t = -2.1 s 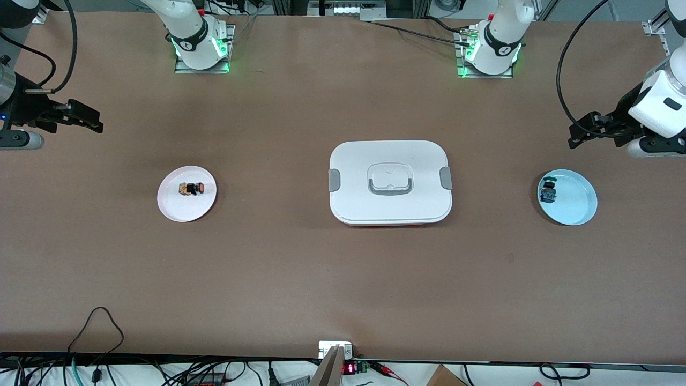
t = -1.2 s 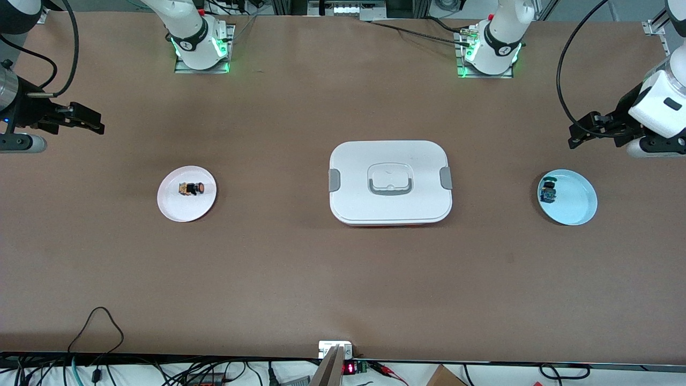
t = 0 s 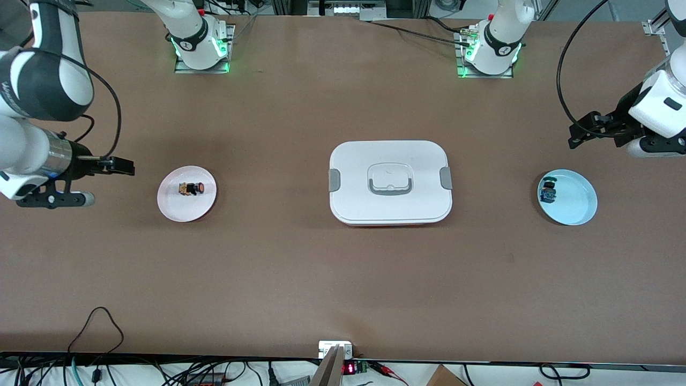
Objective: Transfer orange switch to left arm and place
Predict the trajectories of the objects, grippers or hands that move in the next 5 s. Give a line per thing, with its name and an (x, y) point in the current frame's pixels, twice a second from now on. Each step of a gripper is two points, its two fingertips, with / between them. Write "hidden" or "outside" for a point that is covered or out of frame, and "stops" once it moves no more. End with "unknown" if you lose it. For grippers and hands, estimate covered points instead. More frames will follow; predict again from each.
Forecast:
robot's right gripper: (95, 171)/(131, 171) (127, 189)/(161, 187) (147, 197)/(178, 195) (160, 192)/(188, 191) (169, 192)/(197, 189) (173, 191)/(200, 188) (176, 190)/(203, 187) (178, 190)/(203, 187) (181, 190)/(201, 187) (170, 197)/(192, 193) (161, 203)/(184, 198)

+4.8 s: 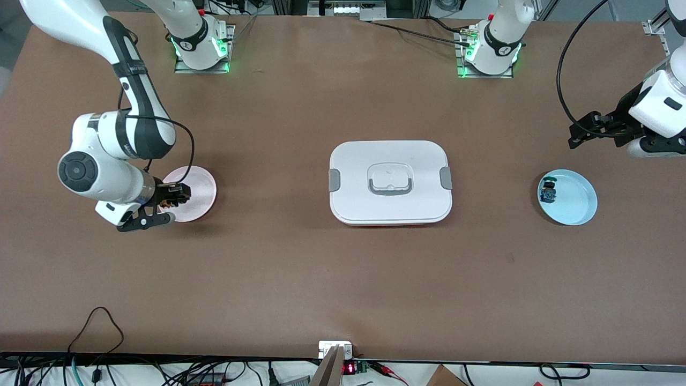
orange and black switch: (177, 195) (187, 182) (198, 168) (228, 160) (257, 151) (287, 143) (318, 133) (358, 120) (377, 110) (392, 115) (392, 115)
robot's left gripper: (571, 145)/(613, 144) (571, 145)/(613, 144) (571, 145)/(613, 144) (571, 145)/(613, 144) (571, 145)/(613, 144) (549, 136)/(586, 137) (504, 114)/(525, 118) (448, 103)/(455, 116) (417, 119)/(416, 129) (396, 108)/(393, 119) (394, 109)/(392, 118)
robot's right gripper: (162, 202)/(185, 197) (161, 200)/(186, 194) (183, 191)/(207, 179) (222, 179)/(242, 160) (258, 167)/(272, 142) (286, 159)/(294, 130) (320, 151)/(322, 119) (366, 137)/(364, 105) (385, 126)/(383, 93) (400, 130)/(398, 98) (400, 132)/(399, 99)

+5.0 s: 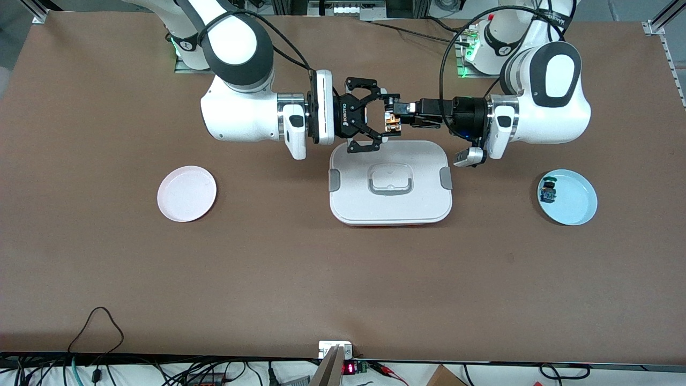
orange and black switch: (392, 115) (393, 115) (393, 115) (393, 115) (395, 116) (410, 121) (451, 133) (510, 154) (551, 172) (564, 187) hidden
robot's left gripper: (394, 109)/(392, 118) (392, 116)/(390, 122) (390, 118)/(389, 121) (390, 118)/(389, 122) (391, 119)/(389, 122) (404, 125)/(406, 130) (445, 131)/(453, 140) (502, 145)/(511, 155) (558, 176)/(564, 188) (573, 191)/(576, 203) (576, 197)/(578, 209)
robot's right gripper: (400, 132)/(399, 99) (401, 132)/(399, 99) (401, 132)/(400, 99) (401, 132)/(400, 99) (396, 139)/(395, 95) (371, 151)/(370, 107) (326, 165)/(325, 121) (289, 170)/(289, 131) (232, 175)/(242, 146) (184, 175)/(212, 160) (135, 161)/(171, 152)

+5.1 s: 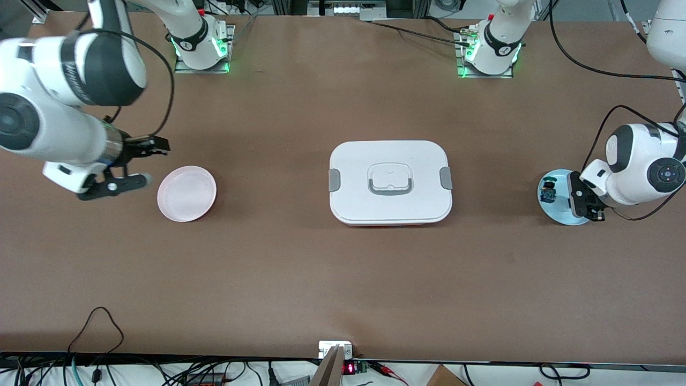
robot's left gripper: (576, 197)/(578, 209) (571, 195)/(572, 207) (575, 186)/(578, 215) (574, 175)/(585, 204) (550, 164)/(576, 187) (546, 144)/(584, 154) (560, 152)/(602, 155) (563, 143)/(606, 146) (569, 134)/(613, 137) (569, 138)/(613, 141) (569, 143)/(613, 145)
robot's right gripper: (127, 161)/(164, 152) (88, 152)/(129, 153) (78, 153)/(118, 154) (82, 152)/(121, 153) (82, 151)/(121, 151) (69, 141)/(110, 139) (67, 135)/(108, 134) (63, 127)/(105, 125) (66, 117)/(108, 116) stops

